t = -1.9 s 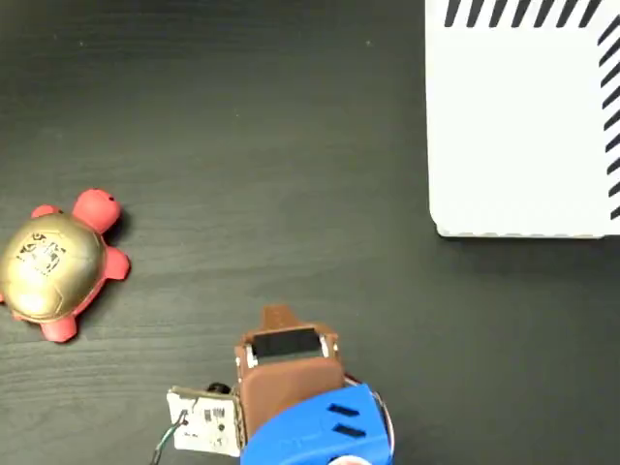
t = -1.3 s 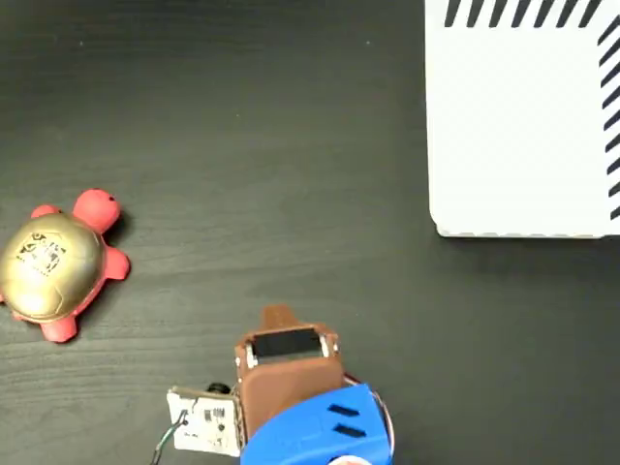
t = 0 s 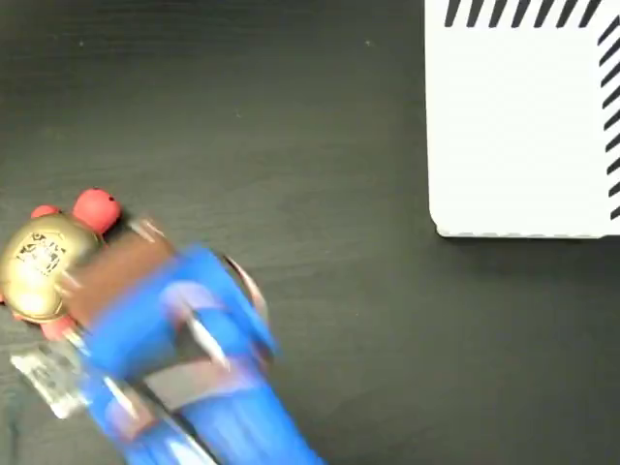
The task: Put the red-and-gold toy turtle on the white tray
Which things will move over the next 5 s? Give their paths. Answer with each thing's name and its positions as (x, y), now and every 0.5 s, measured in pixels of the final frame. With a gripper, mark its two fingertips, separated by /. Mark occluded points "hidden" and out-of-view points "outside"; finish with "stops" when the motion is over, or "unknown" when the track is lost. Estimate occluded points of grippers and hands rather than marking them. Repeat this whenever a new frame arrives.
red-and-gold toy turtle: (60, 264) (60, 264) (60, 264) (60, 264) (60, 264) (60, 264) (60, 264) (60, 264) (62, 260) (63, 236) (64, 211)
robot gripper: (123, 278)/(115, 267) (98, 277)/(78, 248) (89, 292)/(45, 227) (86, 301)/(27, 215) (87, 303)/(24, 210) (91, 304)/(27, 210) (89, 305)/(25, 213) (83, 306)/(24, 223) (83, 300)/(36, 227) (84, 276)/(36, 200) (85, 252)/(37, 172)

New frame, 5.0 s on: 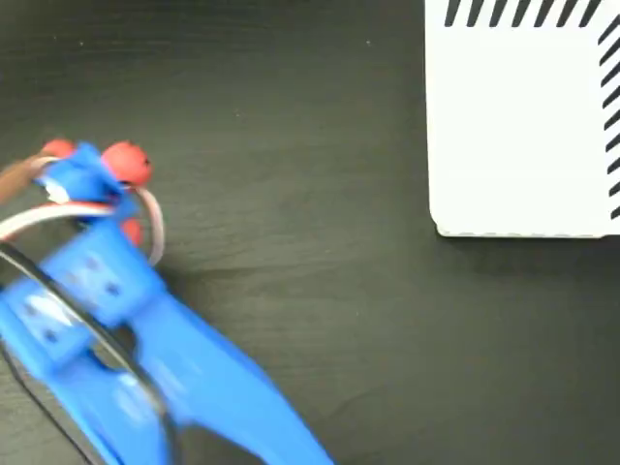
red-and-gold toy turtle: (64, 211) (188, 132) (454, 46) (501, 51) (516, 58) (537, 74) (547, 88) (532, 95) (527, 94) (522, 92) (521, 92)
robot gripper: (85, 252)/(37, 172) (198, 177)/(160, 81) (445, 94)/(448, 10) (488, 101)/(500, 2) (502, 108)/(517, 9) (521, 121)/(538, 25) (531, 133)/(549, 41) (518, 139)/(534, 46) (517, 144)/(537, 28) (493, 84)/(511, 5) (319, 106)/(324, 78)

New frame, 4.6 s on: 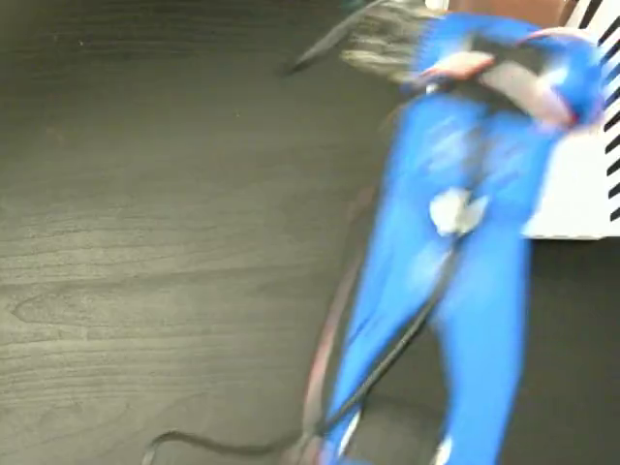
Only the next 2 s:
robot gripper: (486, 68)/(504, 0) (278, 115)/(279, 98) (245, 233)/(241, 226) (260, 295)/(256, 289) (269, 313)/(266, 307)

